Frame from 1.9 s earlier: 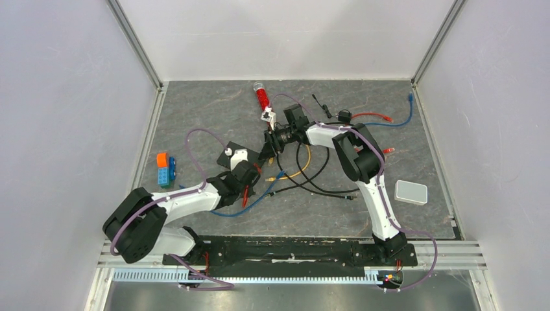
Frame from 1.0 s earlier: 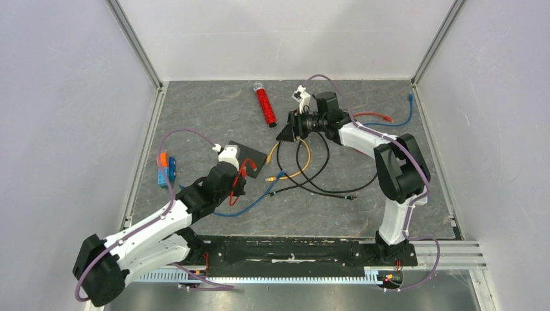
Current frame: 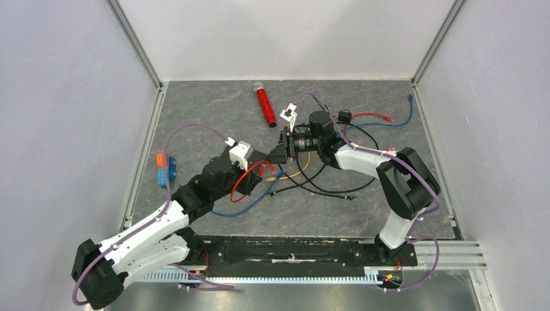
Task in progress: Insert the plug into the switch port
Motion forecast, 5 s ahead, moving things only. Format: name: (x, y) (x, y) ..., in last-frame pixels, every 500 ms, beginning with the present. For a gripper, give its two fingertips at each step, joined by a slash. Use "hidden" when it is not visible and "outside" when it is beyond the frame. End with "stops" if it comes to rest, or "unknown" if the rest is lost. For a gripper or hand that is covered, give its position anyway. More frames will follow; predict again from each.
short red network cable: (249, 179) (252, 180) (253, 181) (252, 183) (252, 182) (253, 181) (253, 180) (253, 181) (249, 184) (243, 196) (242, 195)
robot's left gripper: (261, 178)/(261, 178) (261, 178)/(261, 178) (263, 179)/(263, 179) (257, 176)/(262, 178) (259, 175)/(264, 178) (260, 172)/(263, 174) (263, 170)/(263, 170) (263, 170)/(265, 171) (257, 173)/(257, 173) (246, 189)/(246, 189) (243, 190)/(243, 190)
robot's right gripper: (264, 161)/(268, 156) (265, 166)/(266, 164) (264, 166)/(265, 165) (264, 163)/(264, 163) (266, 160)/(266, 160) (267, 160)/(267, 160) (267, 159)/(267, 159) (267, 159)/(267, 159) (267, 156)/(271, 156) (262, 139)/(269, 135) (249, 148)/(256, 142)

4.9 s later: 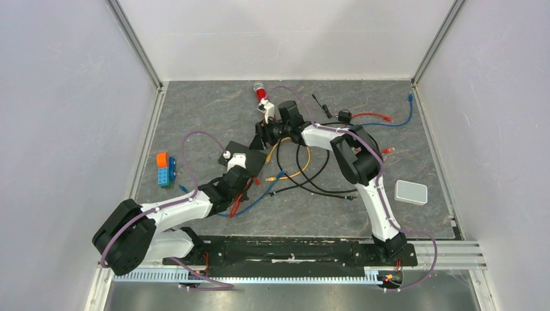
robot's right gripper: (250, 147)/(258, 141) (244, 156)/(247, 150) (244, 161)/(245, 155) (244, 163)/(244, 157) (246, 163)/(247, 156) (250, 162)/(252, 155) (251, 162)/(253, 155) (252, 162)/(255, 156) stops

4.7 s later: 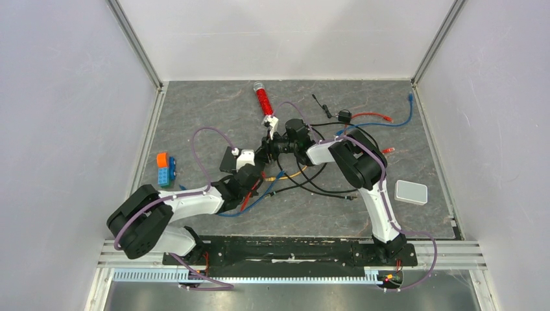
short red network cable: (252, 190) (249, 187) (247, 190) (246, 192) (247, 191) (247, 191) (246, 191) (247, 191) (238, 187) (229, 180) (229, 174)
robot's left gripper: (251, 184)/(251, 184) (251, 184)/(253, 184) (246, 187)/(253, 187) (249, 190)/(249, 190) (250, 189)/(250, 189) (250, 188)/(250, 188) (249, 188)/(249, 188) (250, 188)/(250, 188) (245, 184)/(245, 184) (230, 175)/(240, 174) (217, 161)/(229, 157)
robot's right gripper: (253, 161)/(256, 156) (253, 159)/(257, 155) (259, 152)/(263, 151) (258, 157)/(261, 155) (258, 161)/(260, 159) (259, 162)/(260, 160) (257, 162)/(258, 160) (257, 161)/(259, 159) (256, 156)/(258, 155) (255, 144)/(260, 144) (267, 141)/(274, 139)

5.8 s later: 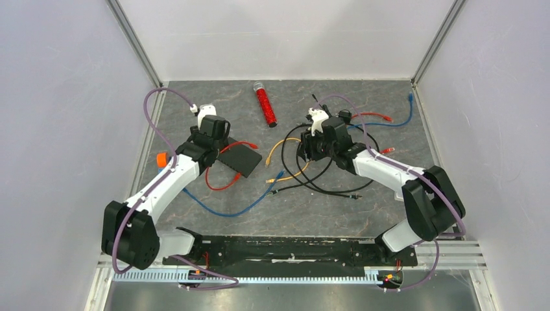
short red network cable: (229, 166) (231, 167) (228, 169) (220, 170) (216, 170) stops
yellow network cable: (290, 161) (290, 161) (289, 161) (288, 161) (289, 160) (290, 160) (298, 158) (305, 155) (305, 155) (306, 154) (309, 141)
robot's left gripper: (206, 146)/(221, 143) (209, 149)/(226, 148) (194, 152)/(212, 152) (190, 133)/(211, 132) (209, 147)/(230, 146) (215, 160)/(234, 161) (216, 158)/(235, 159) (216, 158)/(235, 159) (217, 159)/(235, 161) (217, 159)/(235, 161) (230, 153)/(247, 157)
robot's right gripper: (299, 152)/(309, 148) (306, 152)/(315, 148) (302, 149)/(309, 146) (295, 139)/(303, 135) (298, 146)/(304, 142) (305, 142)/(305, 142) (318, 131)/(318, 131) (324, 136)/(328, 134) (319, 145)/(325, 142) (319, 139)/(321, 138) (333, 116)/(333, 116)

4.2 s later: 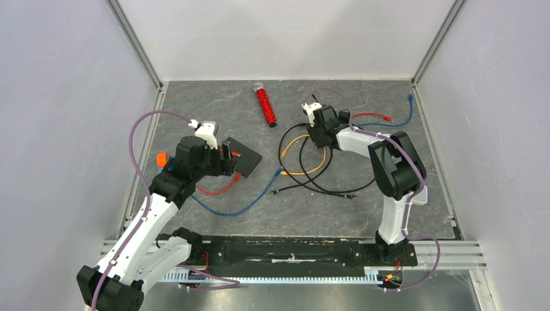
yellow network cable: (305, 155) (307, 152) (311, 124) (303, 137) (296, 158) (293, 161) (281, 166) (269, 171) (268, 173) (270, 175) (272, 175)
robot's left gripper: (217, 159)/(235, 161) (218, 158)/(236, 160) (241, 142)/(256, 152) (253, 127)/(262, 147) (272, 135)/(274, 154) (279, 143)/(279, 153) (276, 138)/(276, 139) (262, 142)/(262, 143) (261, 152)/(261, 152) stops
robot's right gripper: (318, 141)/(324, 138) (323, 138)/(324, 138) (337, 100)/(337, 99) (314, 109)/(315, 109) (298, 128)/(298, 128) (295, 131)/(295, 131) (295, 130)/(298, 127) (291, 117)/(299, 109) (267, 140)/(273, 132) (264, 142)/(264, 142) (264, 140)/(264, 140)

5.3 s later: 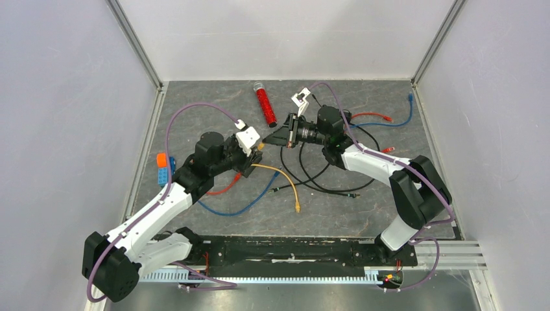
short red network cable: (216, 172) (216, 172) (216, 172) (216, 172) (216, 172) (217, 172) (218, 172) (224, 178) stops
yellow network cable: (272, 174) (269, 174) (241, 164) (203, 150) (197, 153) (203, 163) (209, 167) (216, 178) (221, 187) stops
robot's left gripper: (260, 149)/(262, 152) (261, 146)/(264, 150) (253, 143)/(253, 143) (177, 90)/(177, 90) (217, 160)/(217, 160) (224, 171)/(224, 171) (224, 173)/(224, 173) (233, 186)/(233, 186) (244, 193)/(244, 193) (243, 186)/(243, 186) (245, 184)/(245, 184)
robot's right gripper: (264, 139)/(264, 139) (264, 139)/(264, 139) (266, 133)/(271, 132) (276, 126)/(284, 122) (271, 133)/(279, 129) (254, 134)/(263, 129) (246, 139)/(254, 133) (257, 144)/(266, 138) (264, 143)/(272, 136) (251, 143)/(257, 135) (243, 148)/(248, 141)

